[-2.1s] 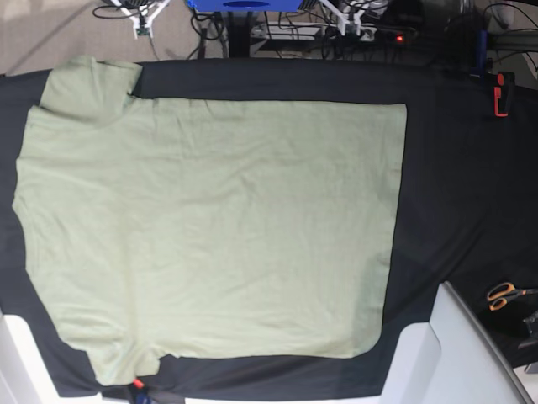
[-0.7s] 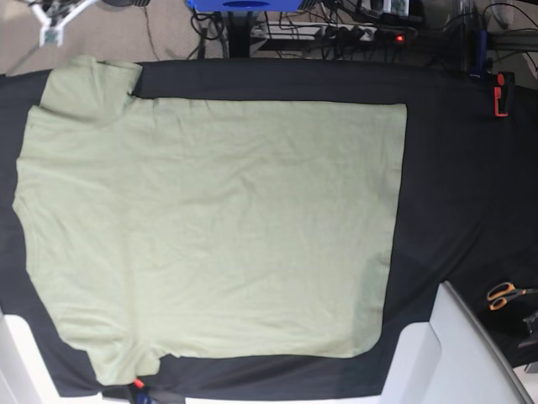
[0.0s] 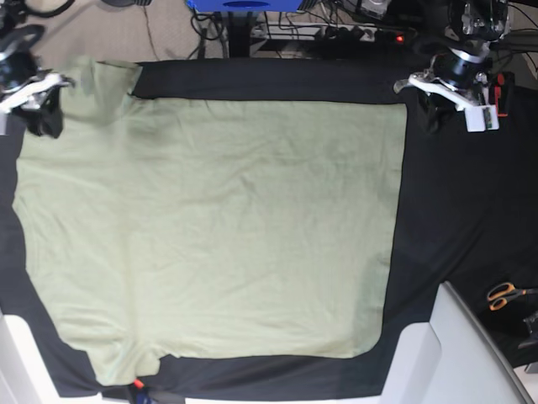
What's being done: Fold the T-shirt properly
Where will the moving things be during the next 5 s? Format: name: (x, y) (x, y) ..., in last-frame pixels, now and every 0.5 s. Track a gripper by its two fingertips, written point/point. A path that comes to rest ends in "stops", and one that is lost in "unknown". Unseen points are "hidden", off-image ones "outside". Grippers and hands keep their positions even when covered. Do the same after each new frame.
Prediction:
light green T-shirt: (206, 222) (206, 222) (206, 222) (206, 222) (206, 222) (206, 223) (204, 230) (203, 249) (204, 258) (205, 264) (205, 268)
robot's left gripper: (429, 131)/(425, 131) (447, 122)/(438, 123) (447, 116)/(438, 117) (444, 111)/(415, 118) (402, 114)/(374, 125) (375, 119)/(374, 120) (379, 151)/(379, 151) (369, 187)/(369, 187) (367, 206)/(367, 206) (355, 228)/(354, 228) (366, 238)/(365, 239)
robot's right gripper: (51, 140)/(39, 138) (34, 123)/(10, 108) (56, 110)/(35, 95) (71, 92)/(70, 91) (72, 91)/(71, 90) (69, 91)/(69, 90) (50, 132)/(50, 132) (45, 180)/(44, 180) (52, 219)/(52, 219) (55, 246)/(54, 246) (50, 262)/(49, 261)

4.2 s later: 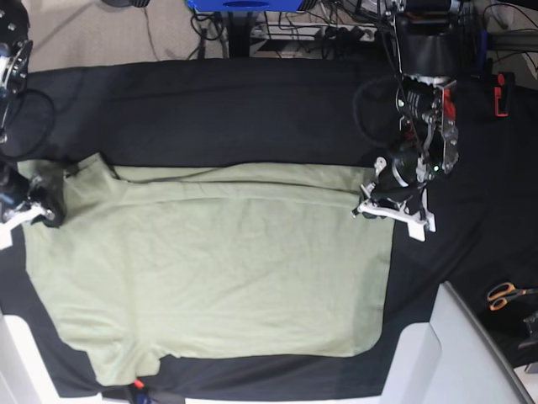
light green T-shirt: (204, 261) (205, 265) (205, 270) (206, 274) (206, 274) (207, 274) (207, 274) (207, 274) (205, 267) (204, 246) (205, 192)
robot's left gripper: (367, 213)/(366, 214) (362, 232)/(361, 232) (367, 243)/(366, 243) (392, 265)/(388, 267) (405, 196)/(401, 198) (402, 167)/(398, 169) (402, 158)/(398, 162) (402, 182)/(386, 202) (379, 203)/(377, 206) (389, 166)/(388, 167) (398, 103)/(397, 104)
robot's right gripper: (56, 228)/(56, 228) (53, 254)/(53, 253) (46, 264)/(46, 264) (39, 278)/(20, 259) (10, 191)/(5, 163) (19, 214)/(22, 184) (37, 194)/(37, 194) (38, 189)/(38, 188) (40, 188)/(40, 187) (25, 164)/(25, 163) (26, 122)/(26, 121)

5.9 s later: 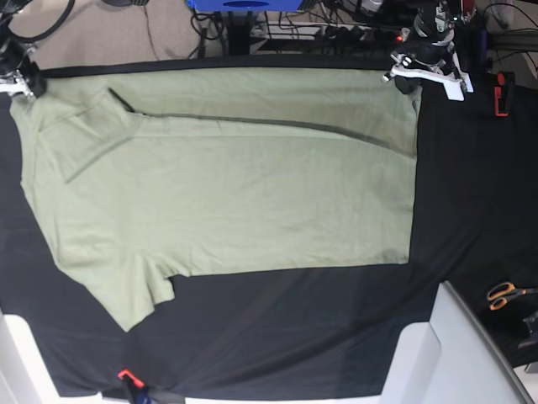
robot's left gripper: (406, 89)/(405, 90) (509, 82)/(484, 115) (521, 104)/(490, 133) (520, 102)/(490, 131) (517, 96)/(487, 125) (502, 105)/(470, 132) (502, 111)/(471, 139) (503, 111)/(471, 139) (504, 107)/(472, 135) (502, 115)/(471, 144) (443, 176)/(410, 203)
robot's right gripper: (35, 98)/(32, 92) outside (42, 233)/(12, 221) (50, 229)/(26, 221) (37, 228)/(36, 228) (46, 216)/(44, 216) (51, 178)/(45, 178) (65, 235)/(36, 231) (72, 234)/(52, 228) (68, 235)/(67, 235) (75, 235)/(73, 234)

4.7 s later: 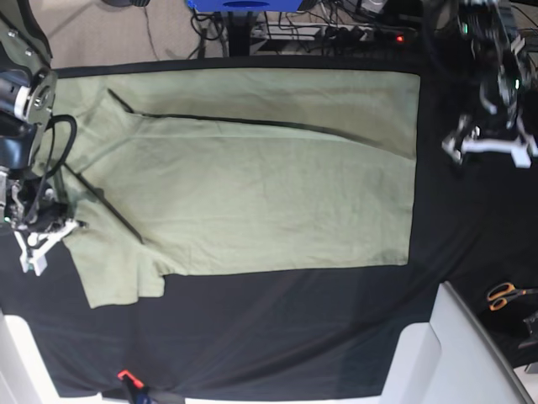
robot's left gripper: (488, 140)/(459, 171) (427, 185)/(395, 213) (408, 198)/(387, 213) (395, 199)/(395, 200) (399, 172)/(398, 172) (418, 170)/(396, 182) (451, 185)/(428, 210) (411, 217)/(393, 232) (400, 231)/(399, 232) (395, 278)/(394, 279) (401, 278)/(400, 279)
robot's right gripper: (68, 235)/(67, 235) (74, 235)/(73, 234) (73, 234)/(72, 234) (73, 234)/(72, 234) (73, 232)/(72, 232) (73, 232)/(72, 232) (73, 232)/(72, 232) (73, 232)/(72, 232) (73, 232)/(72, 232) (61, 260)/(59, 260) (72, 281)/(71, 281)

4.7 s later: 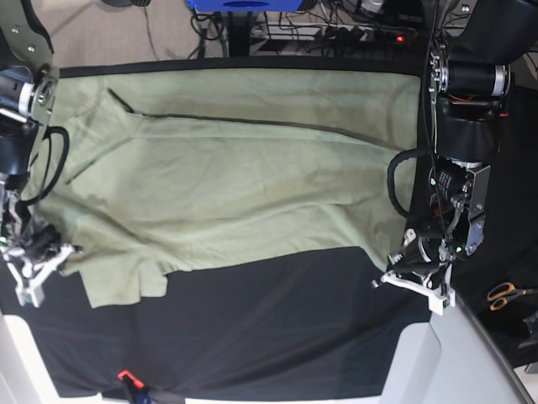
light green T-shirt: (209, 171) (209, 170) (209, 169) (209, 163) (209, 155) (208, 146) (208, 138) (208, 135) (209, 135) (210, 142) (212, 154)
robot's left gripper: (394, 280)/(392, 281) (403, 272)/(402, 273) (399, 258)/(398, 258) (393, 241)/(392, 241) (426, 233)/(424, 234) (421, 207)/(420, 207) (421, 193)/(420, 194) (418, 175)/(417, 175) (416, 177)/(414, 177) (416, 174)/(415, 174) (421, 226)/(420, 226)
robot's right gripper: (61, 269)/(60, 268) (70, 285)/(69, 285) (61, 257)/(59, 257) (52, 240)/(50, 240) (47, 235)/(46, 235) (35, 215)/(34, 215) (21, 195)/(20, 195) (41, 188)/(16, 187) (72, 217)/(45, 219) (64, 217)/(62, 217) (57, 243)/(57, 243)

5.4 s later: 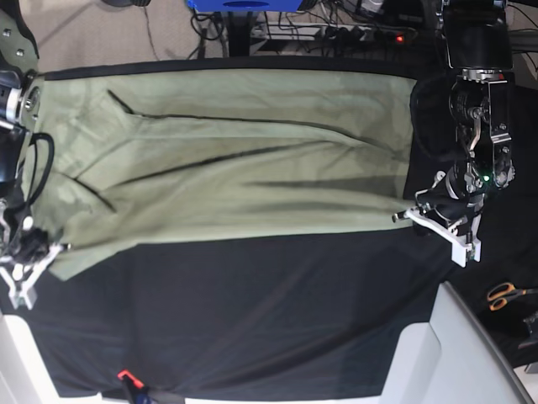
light green T-shirt: (211, 157) (212, 167) (212, 172) (212, 170) (212, 164) (212, 154) (212, 146) (212, 142) (212, 138) (213, 135) (213, 134)
robot's left gripper: (421, 230)/(420, 231) (424, 247)/(423, 247) (425, 254)/(424, 255) (427, 252)/(426, 252) (419, 238)/(417, 238) (419, 212)/(418, 213) (397, 207)/(396, 207) (405, 189)/(404, 189) (400, 176)/(399, 176) (398, 172)/(397, 172) (397, 161)/(395, 160)
robot's right gripper: (50, 263)/(50, 263) (52, 290)/(51, 290) (53, 304)/(52, 304) (78, 318)/(77, 318) (80, 279)/(80, 279) (74, 245)/(74, 246) (44, 233)/(43, 234) (40, 211)/(39, 211) (45, 184)/(45, 184) (37, 159)/(36, 159) (48, 141)/(47, 141)

